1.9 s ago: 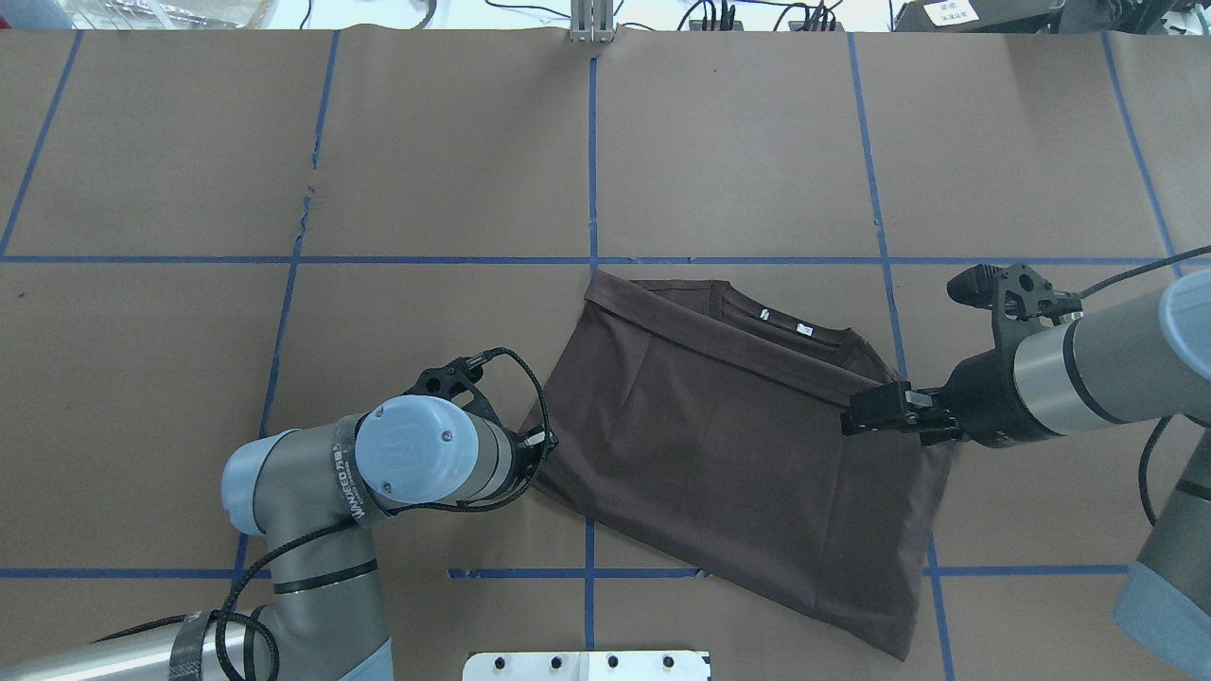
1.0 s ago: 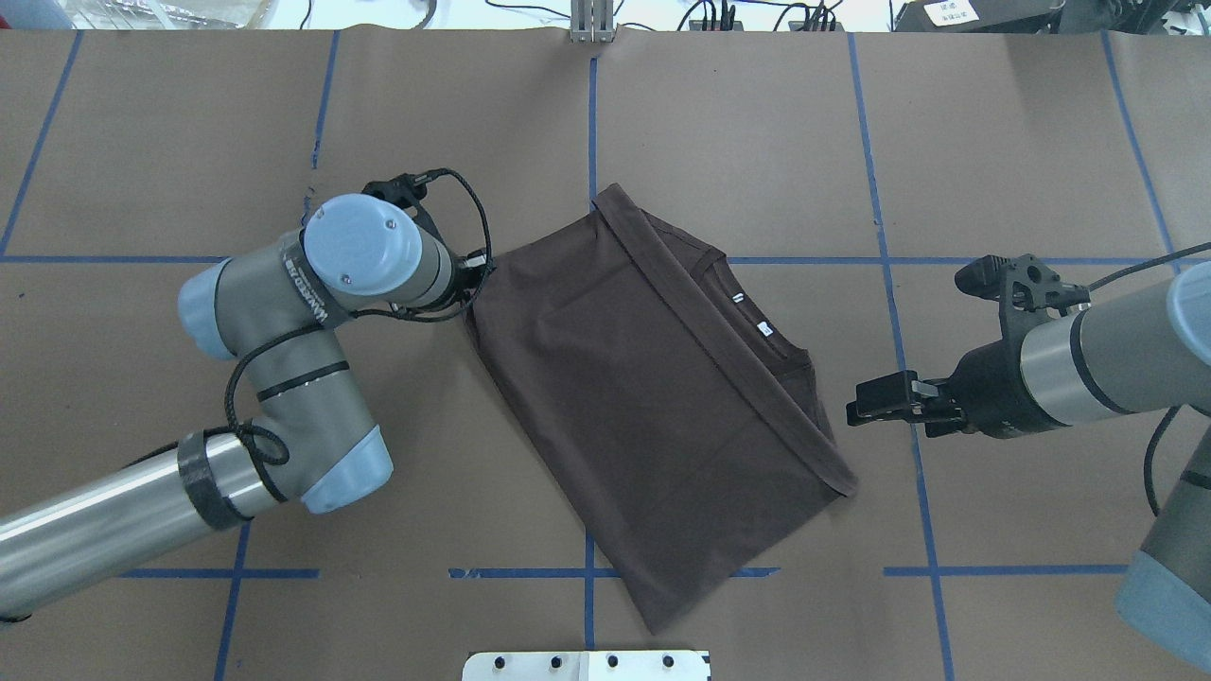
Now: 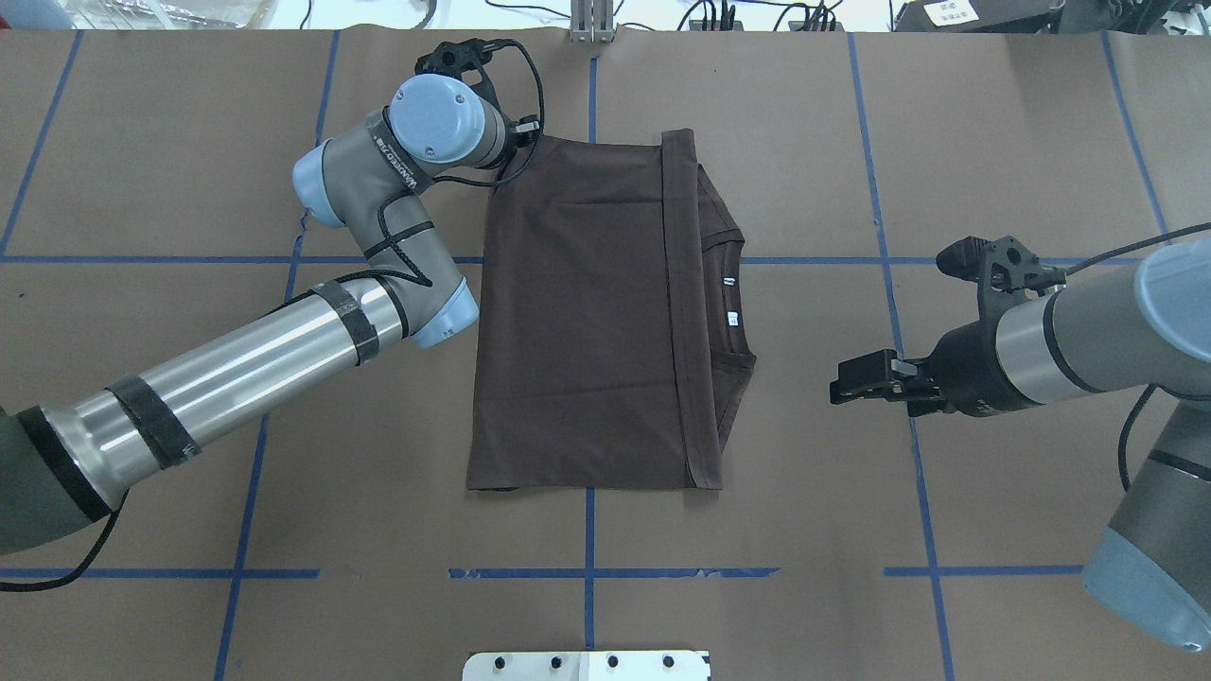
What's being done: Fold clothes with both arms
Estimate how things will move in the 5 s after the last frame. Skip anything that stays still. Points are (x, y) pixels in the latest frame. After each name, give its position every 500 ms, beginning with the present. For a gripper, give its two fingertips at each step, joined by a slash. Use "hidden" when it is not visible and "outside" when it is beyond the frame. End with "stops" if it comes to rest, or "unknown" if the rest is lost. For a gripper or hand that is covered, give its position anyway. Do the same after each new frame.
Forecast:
robot's left gripper: (505, 149)/(510, 147) (458, 124)/(513, 111) (430, 146)/(498, 133) (442, 190)/(514, 177) (443, 197)/(516, 185) (442, 202)/(514, 189) (443, 208)/(515, 194) (448, 216)/(520, 201) stops
robot's right gripper: (833, 395)/(905, 406) (818, 388)/(890, 399) (726, 403)/(804, 409) (664, 432)/(737, 433) (674, 444)/(746, 445) (687, 450)/(759, 449) (698, 450)/(770, 447) (724, 435)/(797, 430) (713, 430)/(787, 424) (687, 449)/(760, 440) (684, 468)/(756, 457)

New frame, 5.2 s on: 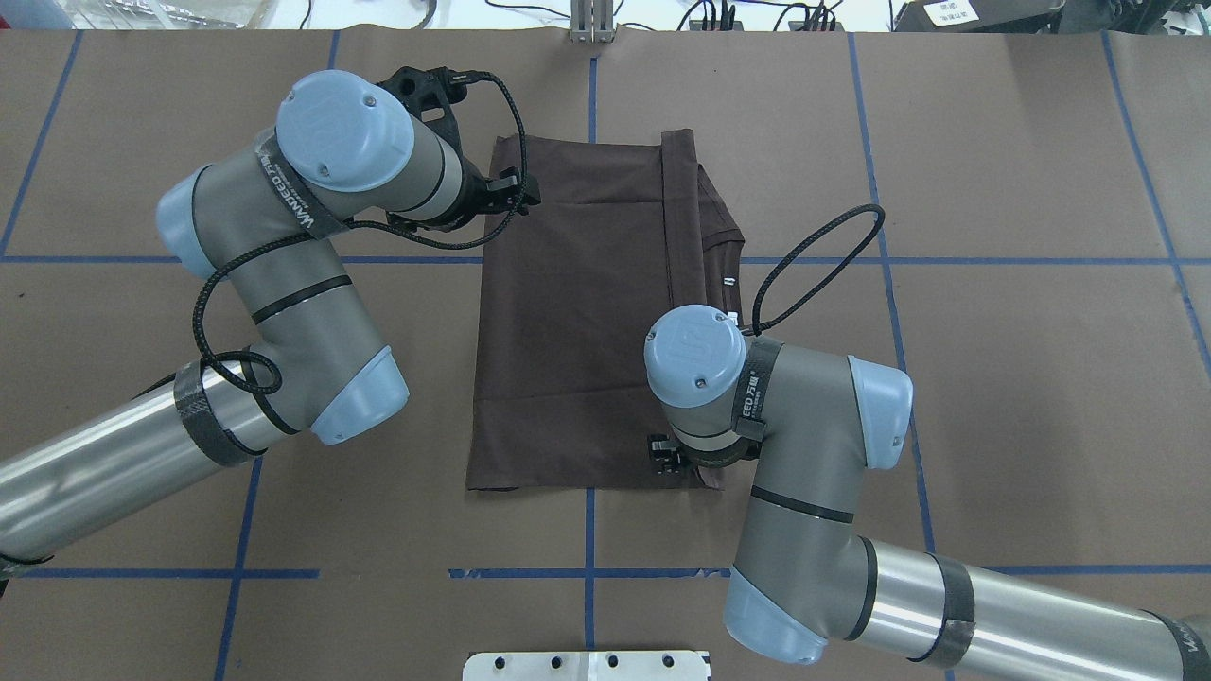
robot's left gripper: (451, 222)/(522, 207) (451, 223)/(522, 208) (451, 223)/(523, 208) (453, 223)/(524, 208) (454, 223)/(525, 208) (451, 231)/(522, 215) (432, 284)/(502, 265) (435, 281)/(506, 261) (441, 278)/(513, 258) stops
robot's right gripper: (687, 471)/(759, 460) (694, 475)/(766, 464) (702, 468)/(774, 457) (734, 453)/(806, 444) (794, 441)/(869, 429) (729, 369)/(805, 360) (699, 332)/(772, 326) (674, 284)/(742, 273) (693, 287)/(757, 271) (700, 292)/(763, 275) (707, 288)/(770, 272)

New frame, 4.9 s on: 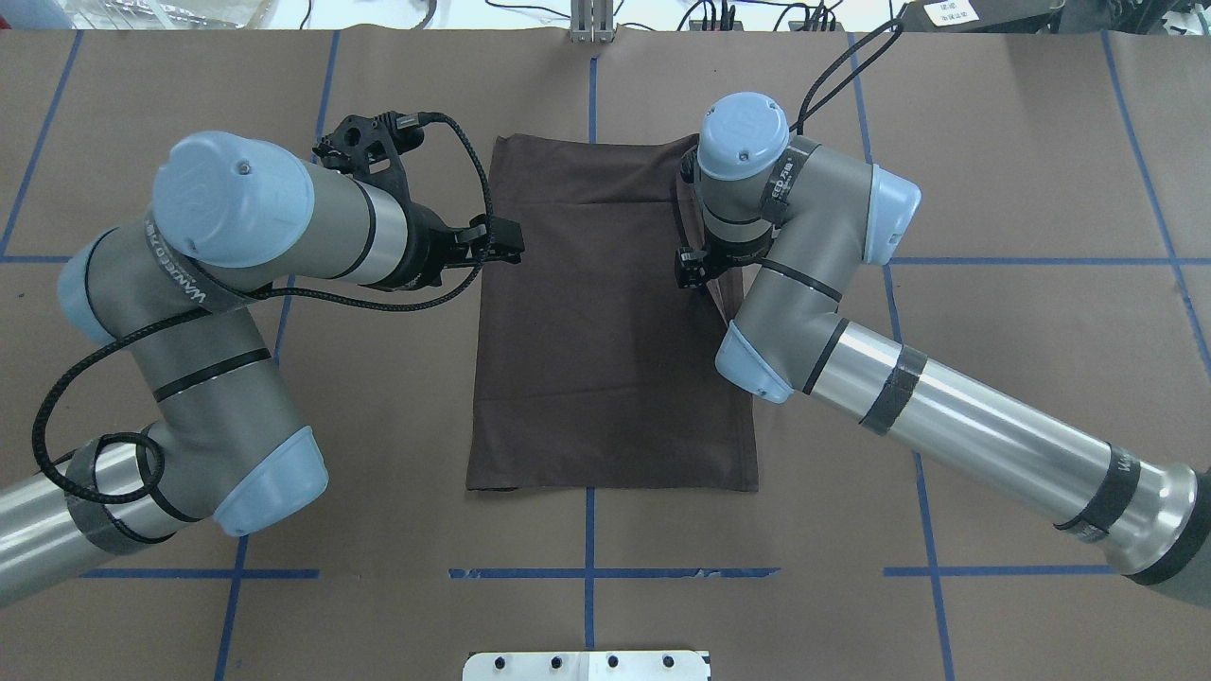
robot's left gripper: (442, 274)/(515, 254) (444, 276)/(516, 255) (441, 281)/(512, 259) (437, 389)/(501, 354) (443, 482)/(505, 444) (465, 490)/(522, 456) (484, 482)/(517, 462) (502, 472)/(505, 471) stops
robot's right gripper: (705, 289)/(768, 273) (734, 270)/(797, 254) (745, 251)/(811, 234) (747, 288)/(820, 277) (729, 334)/(805, 331) (724, 337)/(802, 335) (724, 337)/(801, 335) (721, 342)/(799, 340) (682, 394)/(758, 417) (701, 447)/(769, 483) (705, 450)/(770, 486)

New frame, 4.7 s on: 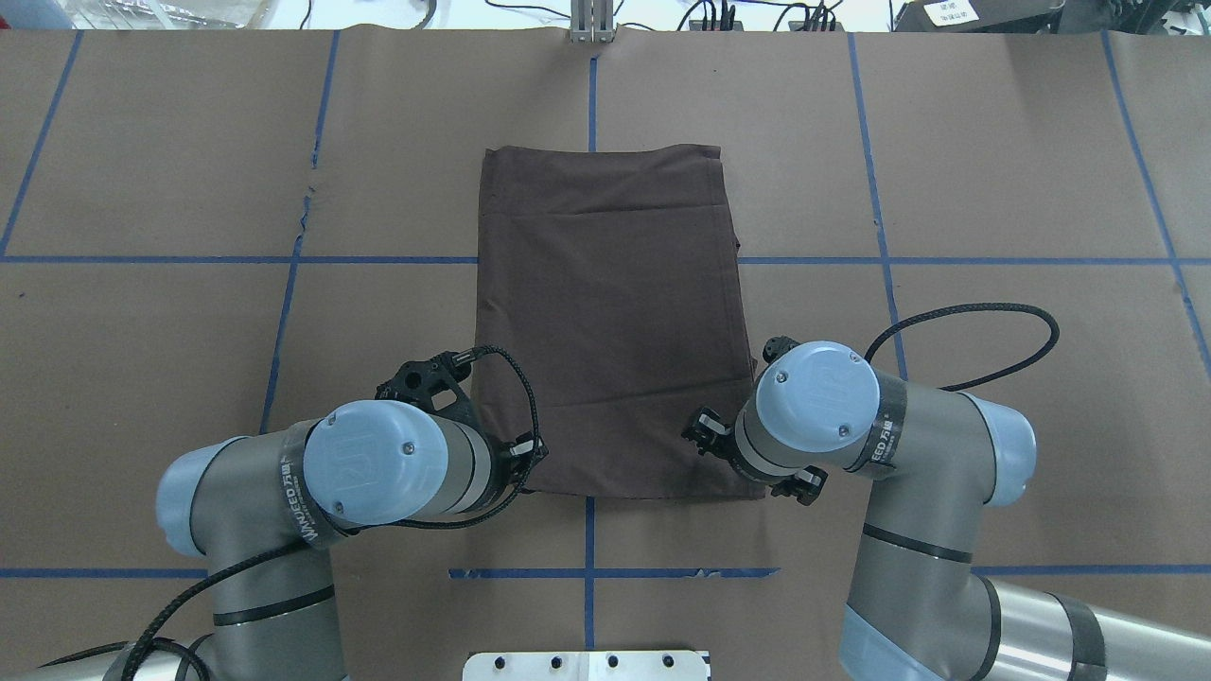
robot's right gripper: (706, 449)/(772, 486) (699, 448)/(763, 484) (695, 451)/(758, 486) (697, 455)/(760, 490) (706, 463)/(746, 485) (712, 468)/(723, 474) (704, 463)/(705, 464) (696, 457)/(715, 468) (683, 445)/(740, 484) (688, 459)/(744, 506) (689, 459)/(745, 506)

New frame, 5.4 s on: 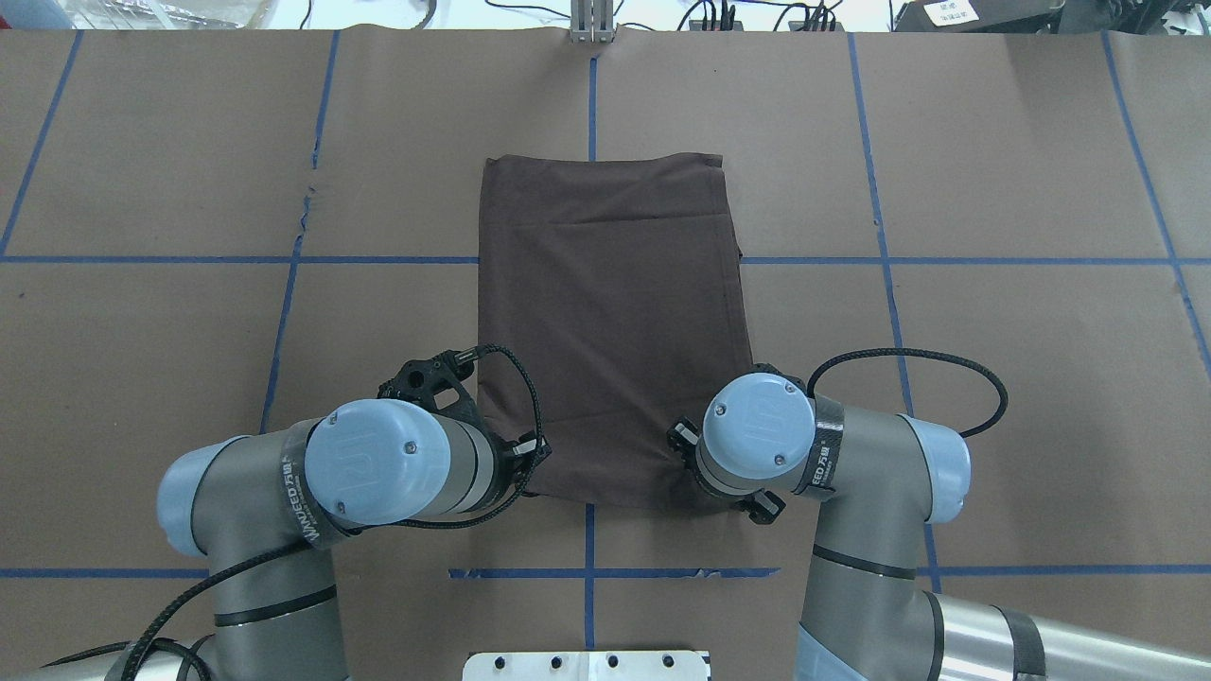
dark brown T-shirt: (613, 335) (613, 335) (613, 335) (610, 333) (609, 333) (601, 369) (593, 403) (591, 374) (592, 342) (590, 333) (588, 325)
robot's left gripper: (513, 473)/(516, 472) (513, 473)/(516, 471) (513, 473)/(516, 471) (513, 473)/(516, 471) (514, 472)/(517, 471) (519, 526)/(522, 524) (525, 571)/(528, 569) (501, 467)/(504, 465) (476, 360)/(478, 358) (479, 296)/(482, 295) (424, 199)/(466, 176)
robot's right gripper: (694, 463)/(738, 502) (694, 466)/(735, 501) (697, 467)/(722, 489) (702, 473)/(704, 475) (694, 466)/(696, 468) (702, 494)/(705, 496) (699, 508)/(702, 510) (694, 404)/(696, 406) (660, 307)/(662, 309) (640, 253)/(646, 258) (662, 175)/(703, 208)

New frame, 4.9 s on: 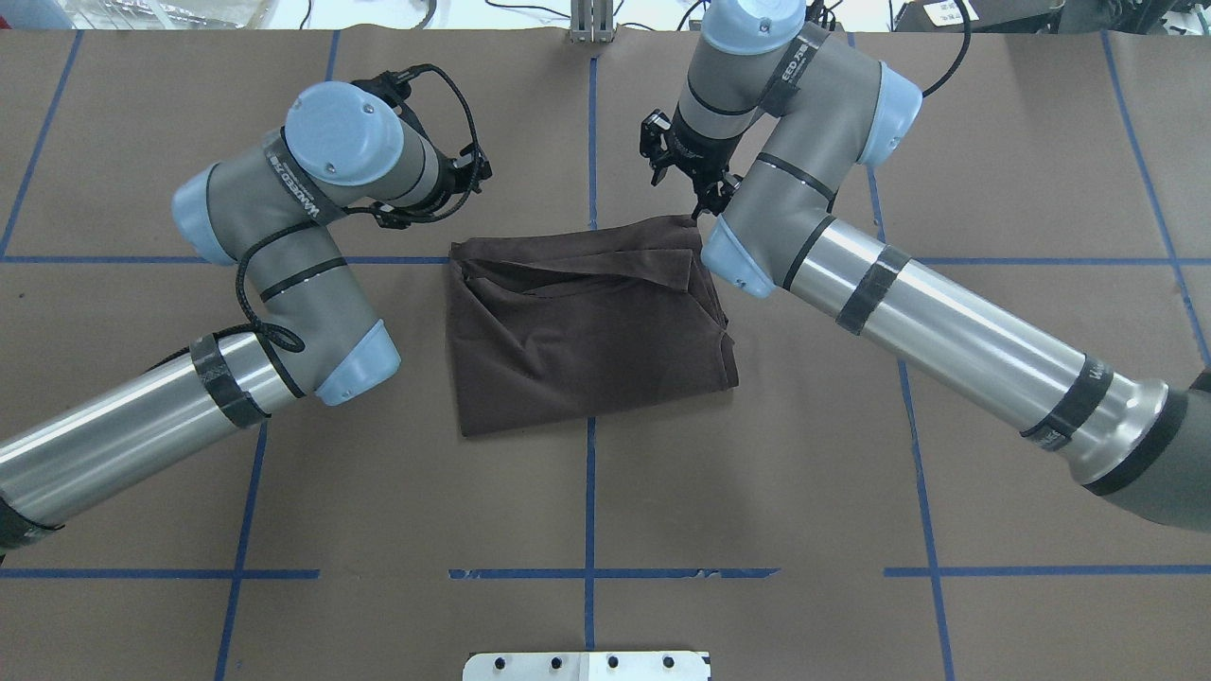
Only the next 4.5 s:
robot's left gripper: (434, 209)/(472, 187) (378, 174)/(440, 145) (353, 175)/(418, 151) (346, 179)/(410, 156) (338, 172)/(403, 148) (334, 171)/(399, 148) (334, 170)/(400, 147) (334, 170)/(400, 146) (312, 162)/(379, 140) (127, 123)/(201, 127)
robot's right gripper: (659, 182)/(697, 213) (642, 161)/(699, 201) (612, 269)/(680, 287) (572, 302)/(639, 309) (574, 307)/(639, 310) (585, 299)/(649, 301) (610, 273)/(674, 273) (647, 225)/(710, 224) (690, 153)/(757, 150) (869, 113)/(946, 105)

